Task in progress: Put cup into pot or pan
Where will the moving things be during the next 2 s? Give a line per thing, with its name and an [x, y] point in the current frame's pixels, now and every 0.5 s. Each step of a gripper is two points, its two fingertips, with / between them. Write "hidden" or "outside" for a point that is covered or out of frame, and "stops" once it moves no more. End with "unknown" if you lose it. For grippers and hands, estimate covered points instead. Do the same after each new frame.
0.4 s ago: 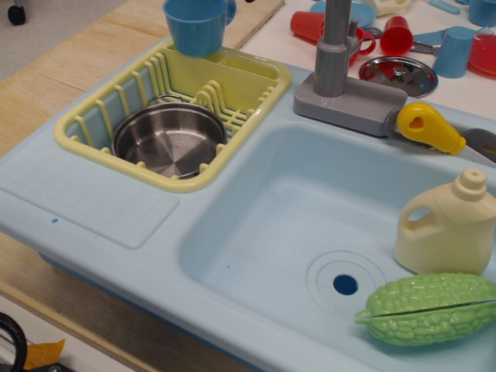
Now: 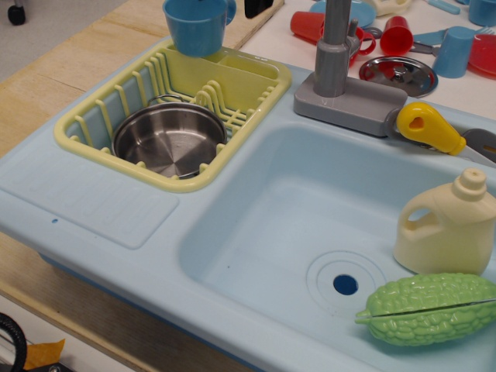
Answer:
blue plastic cup: [198, 23] [198, 23] [197, 36] [158, 60] [146, 81]
black robot gripper: [203, 1]/[250, 17] [205, 25]/[246, 38] [211, 56]/[226, 67] [178, 79]/[195, 88] [169, 98]/[186, 107]

